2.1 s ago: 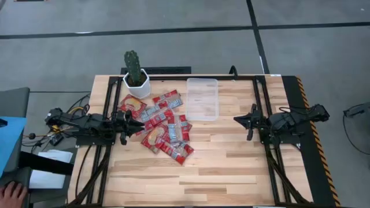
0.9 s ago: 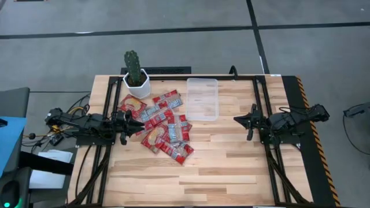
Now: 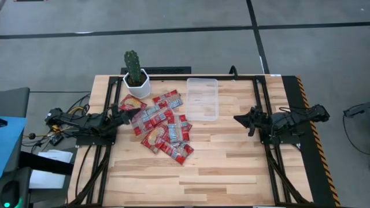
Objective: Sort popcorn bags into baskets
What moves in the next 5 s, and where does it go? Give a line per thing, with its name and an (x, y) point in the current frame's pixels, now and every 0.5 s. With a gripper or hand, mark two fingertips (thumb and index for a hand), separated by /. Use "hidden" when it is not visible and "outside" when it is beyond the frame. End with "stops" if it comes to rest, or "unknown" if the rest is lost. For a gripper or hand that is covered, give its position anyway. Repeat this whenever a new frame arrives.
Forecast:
red popcorn bag: (178, 129) (178, 129) (178, 129) (186, 133) (200, 140) (202, 141) (204, 142) (199, 142) stops
red popcorn bag: (178, 129) (178, 129) (178, 129) (187, 135) (202, 144) (204, 144) (206, 144) (203, 145) stops
red popcorn bag: (157, 114) (157, 114) (157, 114) (165, 117) (177, 122) stops
red popcorn bag: (132, 106) (132, 106) (133, 107) (145, 118) (162, 134) (162, 134) (162, 134) (163, 135) (163, 135) (162, 130) (161, 126)
red popcorn bag: (145, 123) (145, 123) (145, 123) (153, 134) (164, 149) stops
red popcorn bag: (156, 138) (156, 138) (156, 138) (166, 148) (182, 163) (183, 164) stops
red popcorn bag: (177, 150) (177, 150) (177, 150) (186, 159) (201, 174) stops
robot's left gripper: (140, 108)/(140, 108) (132, 97)/(134, 99) (126, 102)/(130, 104) (148, 124)/(151, 125) (168, 135)/(169, 136) (170, 126)/(172, 128) (175, 131)/(178, 131) (192, 144)/(194, 144) (185, 144)/(190, 144) (184, 143)/(188, 143) (188, 142)/(191, 143)
robot's right gripper: (234, 117)/(234, 116) (236, 111)/(236, 110) (236, 109)/(236, 109) (237, 110)/(237, 110) (226, 126)/(226, 125) (224, 142)/(226, 139) (215, 141)/(220, 138) (209, 144)/(214, 141) (208, 144)/(213, 140) (208, 143)/(213, 140) (206, 141)/(211, 138)

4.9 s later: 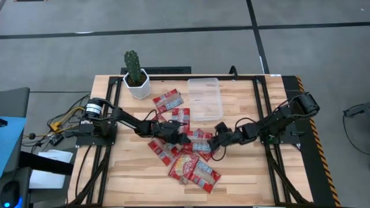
red popcorn bag: (198, 142) (197, 141) (199, 139) (199, 138) (198, 136) (198, 138) (198, 137) (199, 135) (200, 131) (201, 131) (201, 112)
robot's left gripper: (188, 143)/(191, 143) (189, 142)/(189, 142) (190, 143)/(190, 143) (190, 139)/(190, 139) (187, 134)/(187, 134) (189, 135)/(189, 135) (191, 132)/(191, 132) (192, 130)/(192, 130) (195, 126)/(195, 126) (195, 126)/(195, 127) (181, 118)/(183, 123)
robot's right gripper: (207, 141)/(211, 138) (205, 140)/(210, 137) (210, 135)/(213, 130) (216, 133)/(219, 128) (214, 135)/(220, 127) (207, 134)/(209, 123) (203, 141)/(203, 130) (201, 140)/(201, 130) (202, 140)/(201, 131) (201, 136)/(201, 135) (203, 118)/(203, 117)

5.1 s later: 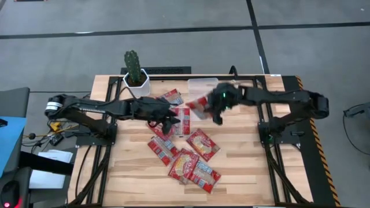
red popcorn bag: (201, 107) (202, 99) (204, 91) stops
hand on the right: outside outside (229, 207)/(225, 200) (229, 207)/(224, 193) (230, 207)/(226, 192) outside outside outside outside outside outside
robot's left gripper: (178, 115)/(180, 120) (172, 116)/(175, 121) (170, 112)/(173, 117) (170, 111)/(173, 116) (170, 111)/(173, 116) (166, 101)/(170, 106) (166, 96)/(170, 100) (172, 121)/(174, 123) (178, 136)/(182, 139) (188, 142)/(192, 143) (186, 142)/(191, 143)
robot's right gripper: (204, 110)/(204, 109) (206, 93)/(206, 92) (207, 93)/(207, 92) (207, 92)/(206, 87) (208, 90)/(207, 82) (205, 97)/(205, 91) (222, 91)/(223, 85) (225, 116)/(228, 112) (221, 133)/(225, 129) (221, 133)/(226, 130) (220, 137)/(225, 134)

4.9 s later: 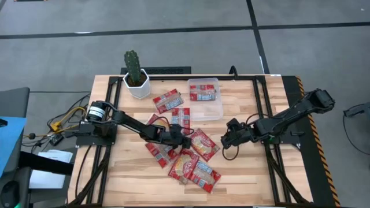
red popcorn bag: (203, 145) (204, 144) (203, 144) (200, 144) (197, 145) (198, 140) (201, 124) (203, 102) (206, 104) (205, 107) (205, 108)
robot's left gripper: (185, 142)/(190, 143) (192, 144)/(196, 144) (191, 142)/(196, 143) (191, 141)/(196, 142) (192, 140)/(197, 141) (193, 135)/(196, 137) (184, 124)/(187, 126) (181, 124)/(184, 127) (179, 125)/(182, 128) (177, 123)/(180, 126) (168, 101)/(172, 104)
robot's right gripper: (221, 137)/(226, 134) (214, 143)/(219, 139) (211, 146)/(216, 141) (206, 145)/(209, 141) (204, 145)/(205, 144) (204, 139)/(204, 139) (207, 120)/(207, 120) (209, 94)/(209, 94) (211, 99)/(211, 99) (210, 103)/(209, 99) (207, 89)/(207, 80)

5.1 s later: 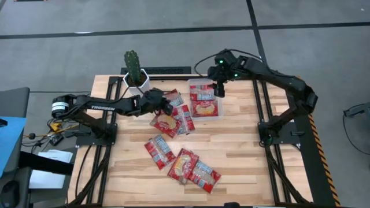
red popcorn bag: (183, 120) (183, 120) (184, 122) (189, 132) (196, 146) (197, 149) stops
red popcorn bag: (166, 124) (166, 124) (166, 125) (164, 136) (163, 151) (163, 154) stops
red popcorn bag: (168, 101) (168, 101) (171, 105) (174, 117) (176, 132) (177, 136) (178, 136) (178, 136) (179, 136) (179, 136) (180, 133)
red popcorn bag: (160, 152) (160, 152) (160, 152) (156, 157) (151, 166) stops
robot's left gripper: (168, 98)/(171, 100) (170, 98)/(170, 98) (170, 106)/(170, 106) (172, 135)/(172, 135) (177, 144)/(177, 144) (180, 144)/(181, 145) (179, 144)/(181, 146) (183, 143)/(183, 144) (191, 150)/(191, 150) stops
robot's right gripper: (208, 87)/(208, 79) (211, 82)/(212, 77) (209, 88)/(210, 85) (209, 106)/(209, 103) (218, 146)/(221, 142) (213, 151)/(221, 148) (207, 146)/(213, 139) (204, 148)/(208, 141) (205, 149)/(208, 142) stops

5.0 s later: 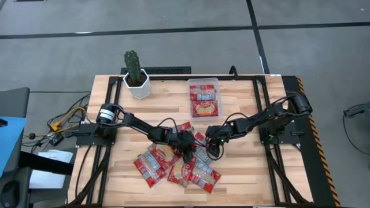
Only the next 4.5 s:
red popcorn bag: (197, 148) (198, 151) (199, 150) (199, 150) (197, 148) (199, 139) (201, 110) (203, 84) stops
hand on the right: outside outside outside outside outside outside outside (236, 207)/(232, 203) (230, 205)/(224, 194) (229, 206)/(224, 193)
robot's left gripper: (194, 151)/(194, 151) (193, 151)/(193, 151) (192, 150)/(192, 150) (192, 148)/(192, 148) (193, 145)/(193, 145) (188, 132)/(188, 132) (182, 129)/(182, 129) (182, 128)/(182, 128) (181, 123)/(181, 123) (177, 119)/(178, 120)
robot's right gripper: (206, 151)/(209, 143) (203, 148)/(205, 141) (202, 150)/(206, 144) (202, 150)/(204, 145) (203, 146)/(203, 146) (204, 138)/(204, 138) (205, 105)/(205, 105) (209, 86)/(209, 85) (206, 87)/(206, 87) (209, 83)/(206, 77)

